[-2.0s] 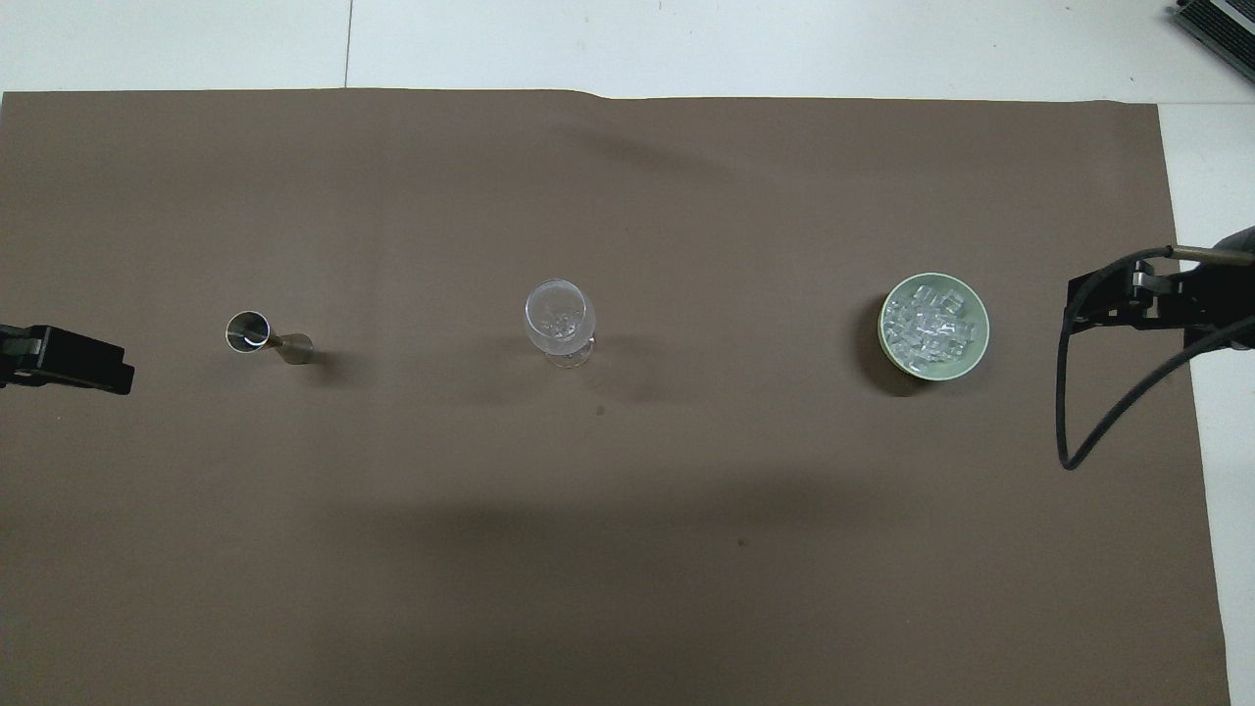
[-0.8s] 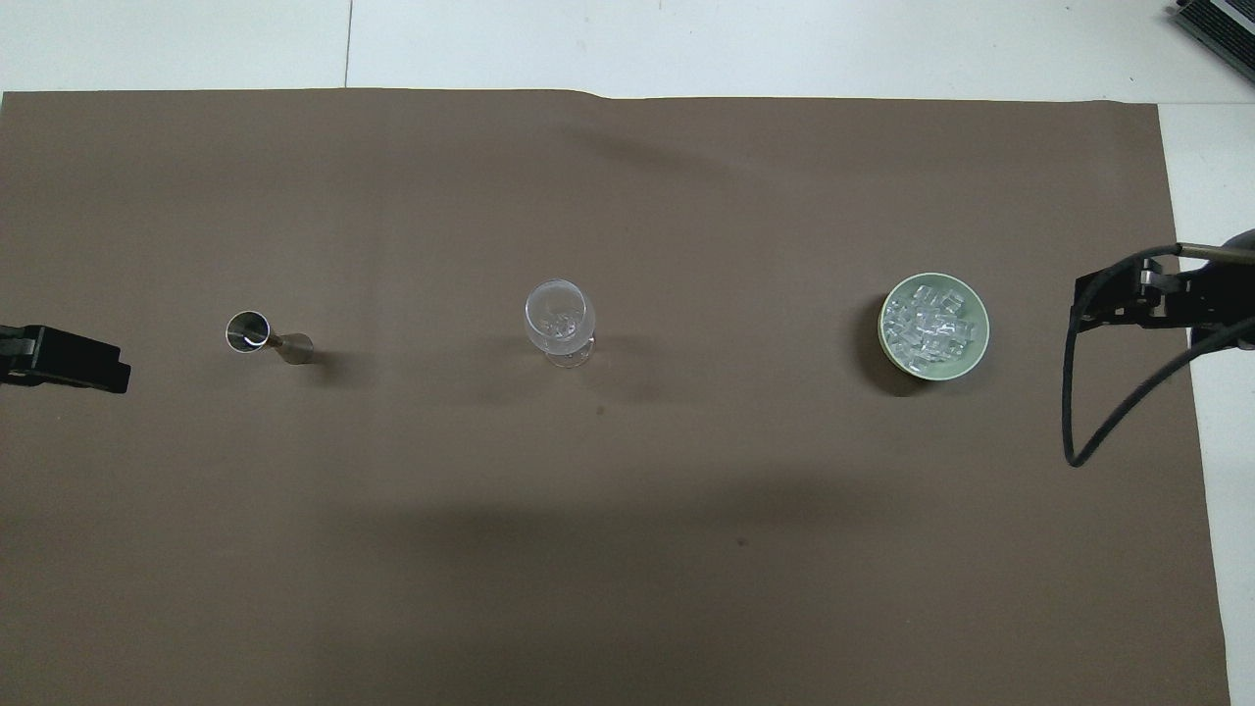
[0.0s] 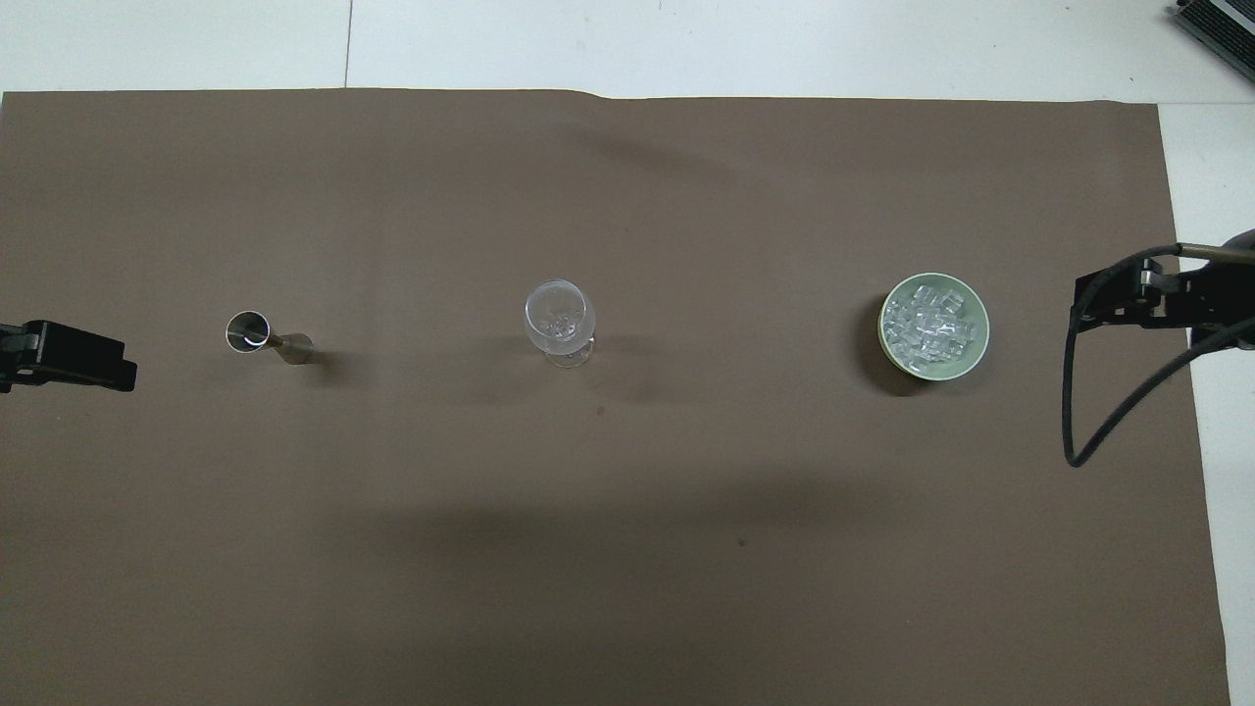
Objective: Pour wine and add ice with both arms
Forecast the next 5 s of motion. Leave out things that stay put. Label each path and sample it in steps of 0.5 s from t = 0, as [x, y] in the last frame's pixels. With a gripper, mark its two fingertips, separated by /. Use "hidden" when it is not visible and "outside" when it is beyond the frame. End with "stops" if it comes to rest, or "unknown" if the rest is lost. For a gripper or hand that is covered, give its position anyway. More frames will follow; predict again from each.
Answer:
robot's left gripper: [123, 376]/[8, 378] [154, 372]/[44, 395] [183, 330]/[93, 396] [165, 313]/[95, 390] [154, 282]/[107, 368] [150, 272]/[121, 358] [147, 259]/[134, 341] [132, 262]/[131, 340] [152, 280]/[147, 357] [223, 306]/[219, 374] [258, 302]/[255, 371]

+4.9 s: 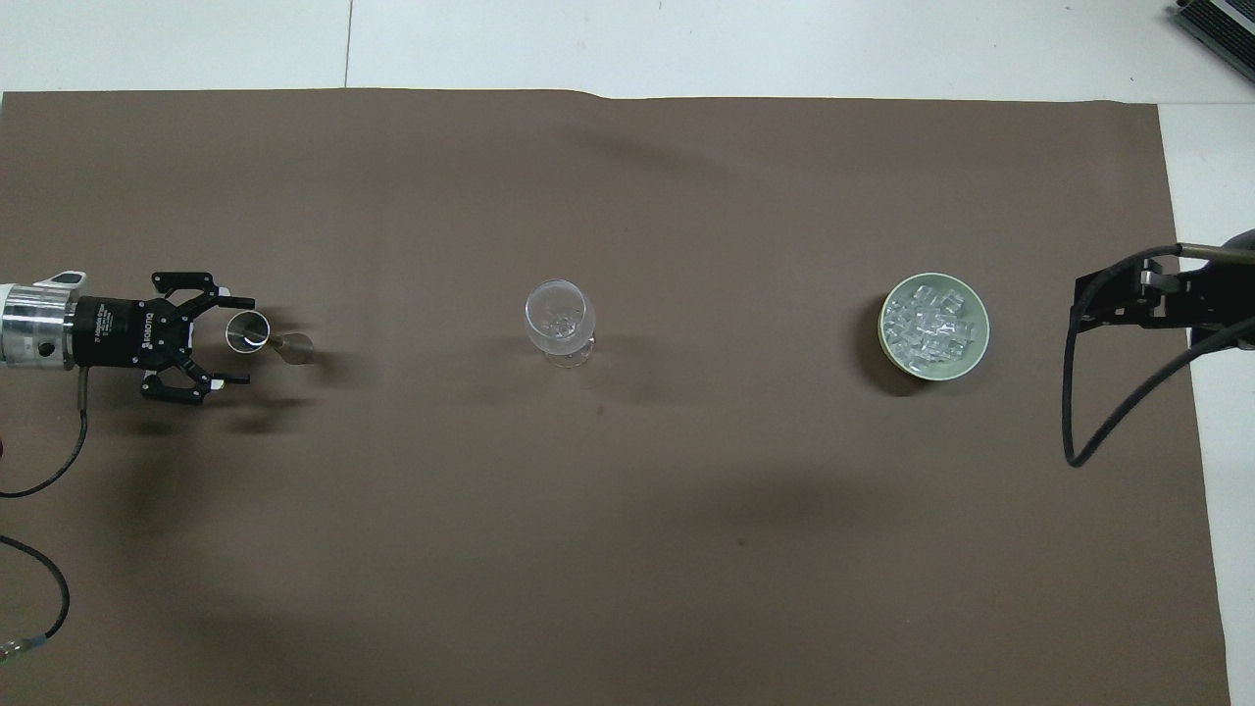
metal jigger: [269, 339] [269, 339] [269, 339] [269, 339] [269, 337] [269, 335] [263, 328] [258, 304] [272, 285] [312, 273] [345, 264]
robot's left gripper: [256, 303]/[252, 372] [262, 298]/[261, 368] [265, 298]/[265, 368] [270, 301]/[271, 371] [280, 310]/[281, 360] [288, 326]/[288, 345] [285, 322]/[286, 341] [269, 298]/[270, 318] [290, 278]/[291, 299] [326, 268]/[327, 289] [385, 255]/[386, 276]

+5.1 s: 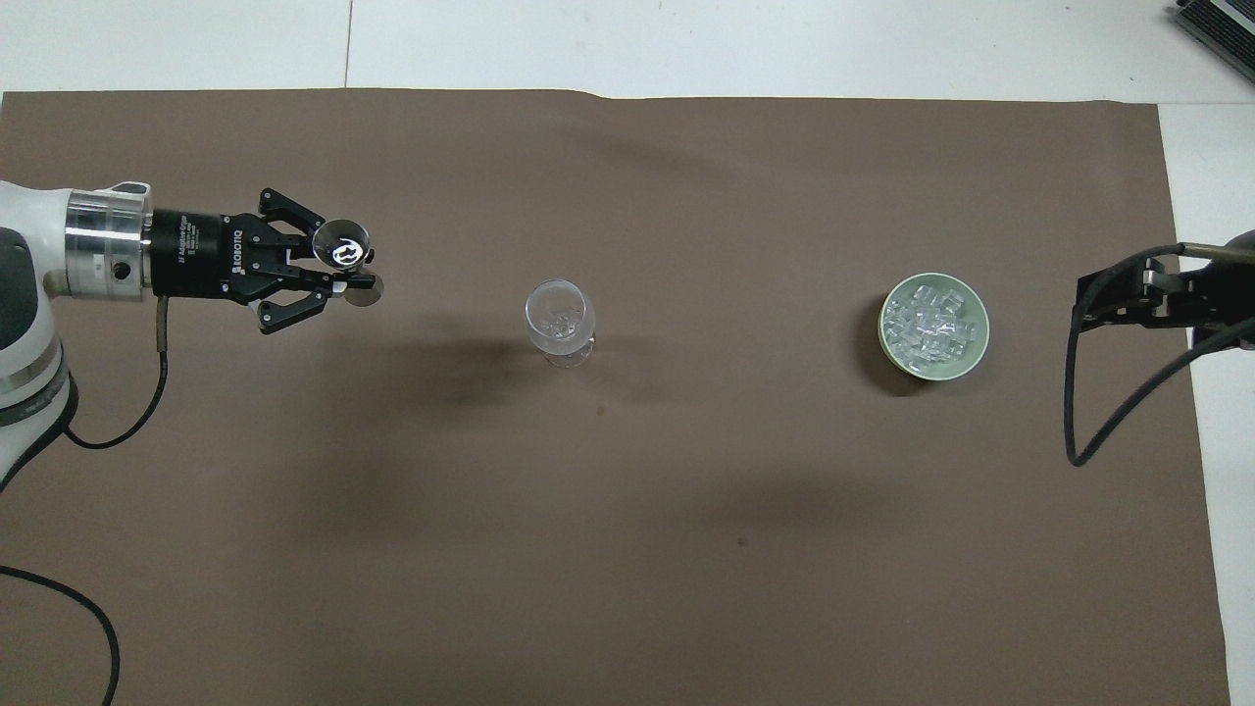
metal jigger: [349, 263] [407, 253] [449, 253] [468, 257] [483, 266] [494, 274] [498, 279] [500, 286] [506, 295] [511, 301] [514, 303]
robot's left gripper: [393, 254]/[394, 275] [437, 244]/[440, 266] [461, 244]/[464, 266] [476, 256]/[479, 278] [492, 263]/[495, 285] [499, 274]/[501, 296] [502, 276]/[503, 298] [503, 280]/[503, 302] [503, 285]/[502, 307] [508, 291]/[506, 314] [508, 294]/[506, 316]

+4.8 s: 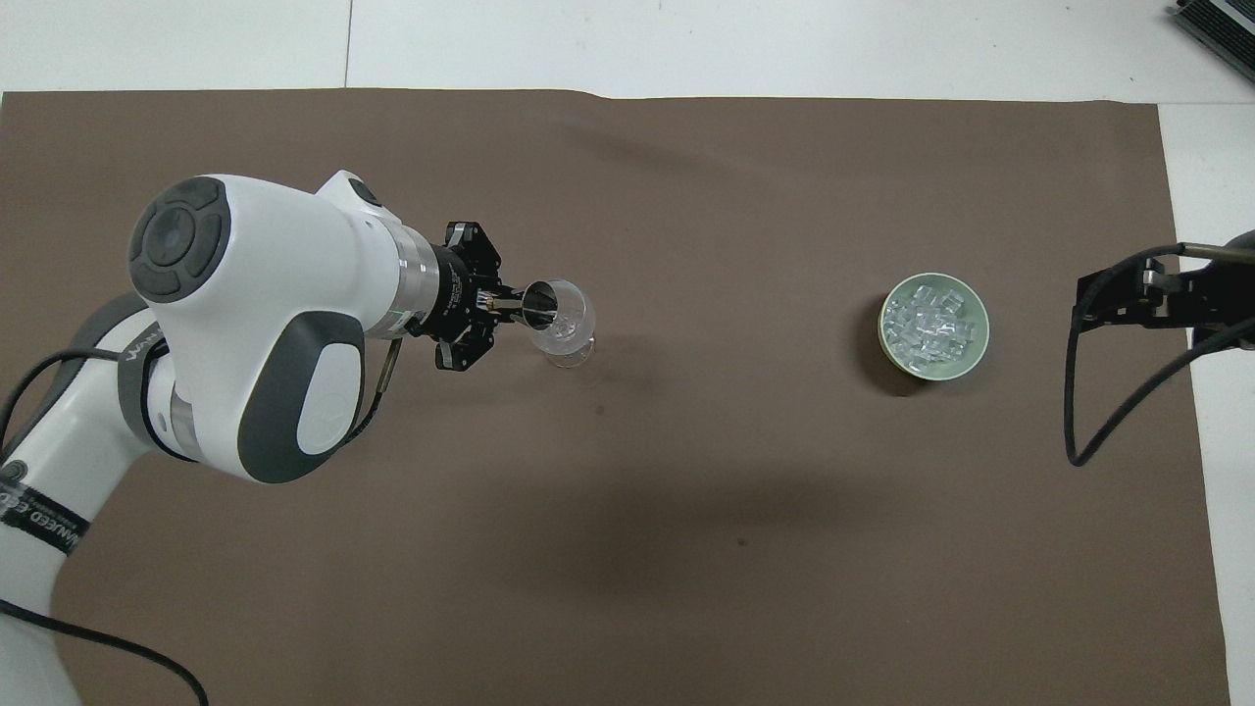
robot's left gripper: [507, 293]/[505, 315] [506, 293]/[504, 315] [504, 291]/[503, 313] [495, 279]/[495, 301] [487, 270]/[488, 292] [487, 270]/[488, 293] [488, 271]/[488, 294] [488, 273]/[488, 295] [485, 270]/[484, 292] stops

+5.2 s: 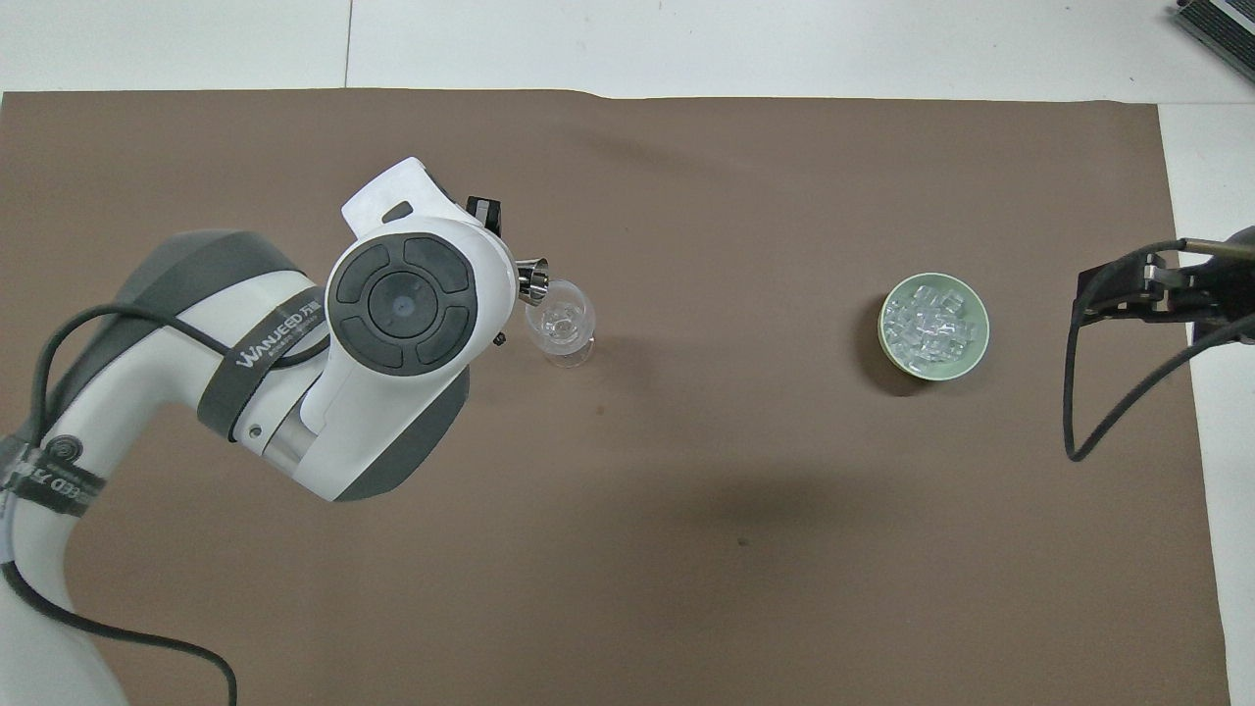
metal jigger: [514, 278] [512, 279] [512, 283] [516, 286] [522, 282] [526, 280] [526, 280] [529, 280] [509, 276] [460, 270] [384, 271]
robot's left gripper: [487, 259]/[484, 281] [483, 260]/[480, 283] [483, 262]/[479, 284] [485, 264]/[481, 287] [488, 262]/[484, 284] [490, 259]/[485, 281] [490, 259]/[485, 282] [495, 261]/[490, 284] [494, 260]/[490, 283] [442, 257]/[437, 280] [353, 269]/[347, 293]
robot's right gripper: [1194, 333]/[1081, 313] [1192, 333]/[1078, 313] [1193, 333]/[1079, 313] [1193, 333]/[1079, 313] [1191, 334]/[1078, 314] [1191, 334]/[1077, 314] [1190, 335]/[1077, 315] [1193, 335]/[1080, 316] [1217, 328]/[1105, 308] [1211, 309]/[1101, 289] [1207, 308]/[1099, 288]

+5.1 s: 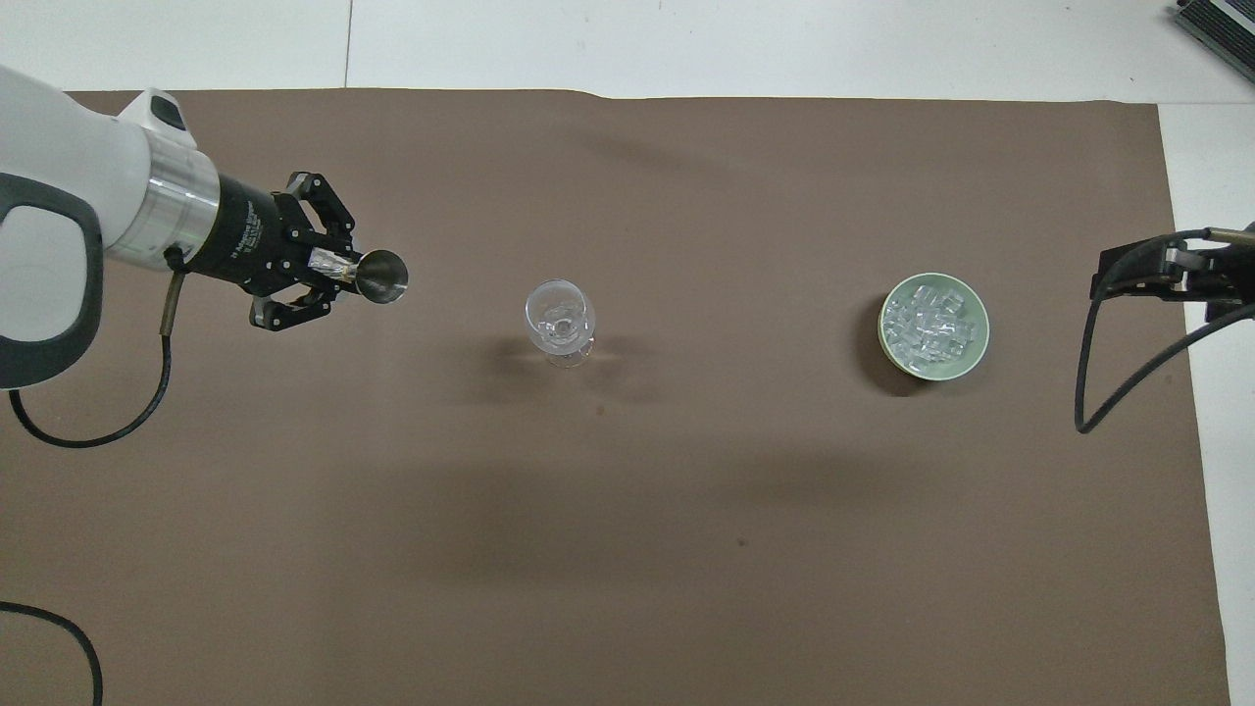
metal jigger: [361, 273] [281, 313] [269, 329] [259, 337] [251, 335] [248, 332] [259, 337] [277, 345] stops
robot's left gripper: [336, 276]/[330, 299] [295, 308]/[291, 331] [295, 318]/[294, 339] [284, 329]/[284, 348] [272, 324]/[275, 342] [265, 320]/[270, 338] [275, 323]/[281, 340] [294, 334]/[301, 351] [296, 336]/[302, 353] [296, 335]/[304, 356] [280, 319]/[302, 377]
robot's right gripper: [1207, 307]/[1099, 286] [1207, 301]/[1099, 281] [1206, 302]/[1098, 281] [1206, 303]/[1098, 282] [1181, 301]/[1078, 281] [1100, 301]/[1012, 287] [1055, 321]/[977, 309] [1015, 321]/[948, 312] [975, 321]/[914, 315] [967, 324]/[913, 318] [957, 322]/[916, 318]

